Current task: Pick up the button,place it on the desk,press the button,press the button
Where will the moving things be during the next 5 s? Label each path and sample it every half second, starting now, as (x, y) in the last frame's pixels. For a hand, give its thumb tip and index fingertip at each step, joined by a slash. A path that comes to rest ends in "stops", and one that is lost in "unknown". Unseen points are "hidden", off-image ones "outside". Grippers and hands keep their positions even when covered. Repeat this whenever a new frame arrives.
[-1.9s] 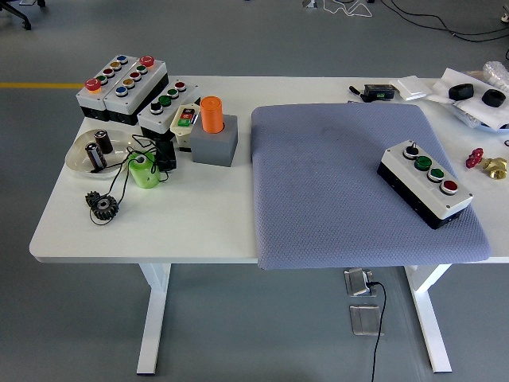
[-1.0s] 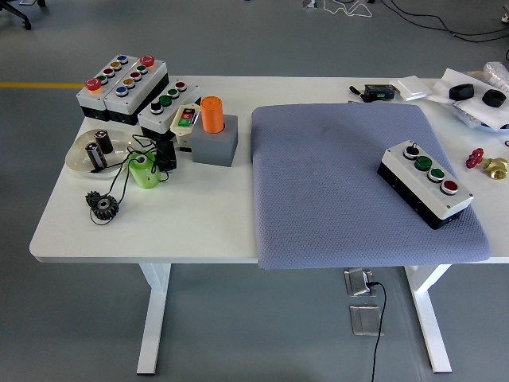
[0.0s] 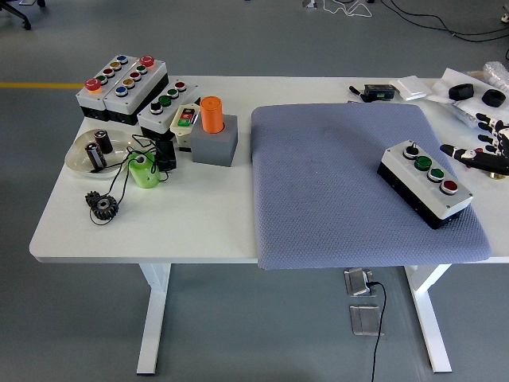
white and black four-button control box: (425, 184) (425, 184) (425, 184) (425, 184) (425, 184) (425, 184) (425, 184) (433, 183) (437, 156) (402, 154) (371, 169)
white and black robot hand: (441, 147)/(477, 115) (422, 163)/(452, 124) (409, 169)/(438, 127) (402, 175)/(431, 133) (403, 178)/(434, 139) (402, 182)/(436, 144) (400, 184)/(433, 146) (409, 187)/(442, 158) (411, 160)/(450, 134) (382, 167)/(403, 128) (357, 188)/(360, 140)

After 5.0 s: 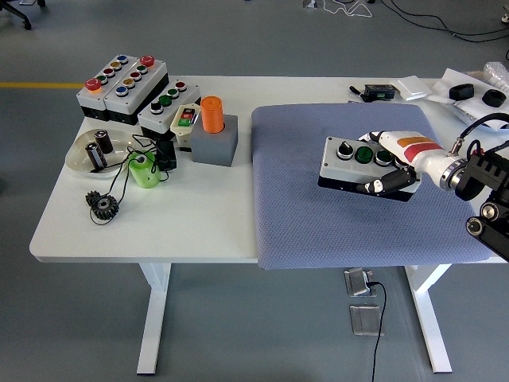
white and black four-button control box: (371, 169) (360, 199) (362, 197) (364, 199) (363, 199) stops
white and black robot hand: (357, 188)/(360, 140) (350, 219)/(342, 174) (352, 217)/(343, 172) (358, 219)/(340, 168) (369, 197)/(360, 138) (382, 187)/(379, 147) (393, 189)/(391, 174) (391, 195)/(389, 183) (391, 204)/(389, 189) (379, 188)/(377, 174) (374, 195)/(372, 182)

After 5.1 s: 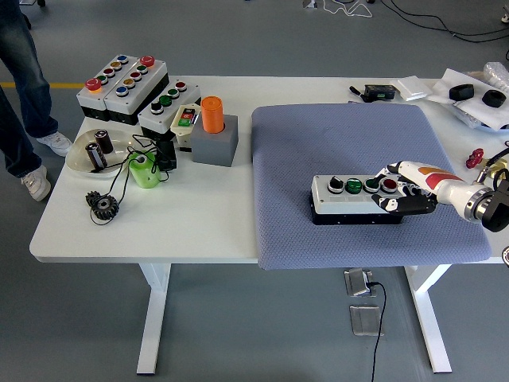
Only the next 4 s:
white and black robot hand: (373, 197)/(371, 183) (371, 198)/(370, 185) (388, 143)/(383, 128) (472, 115)/(480, 100) outside outside (503, 122)/(507, 109) (488, 115)/(499, 103) (477, 124)/(486, 111)

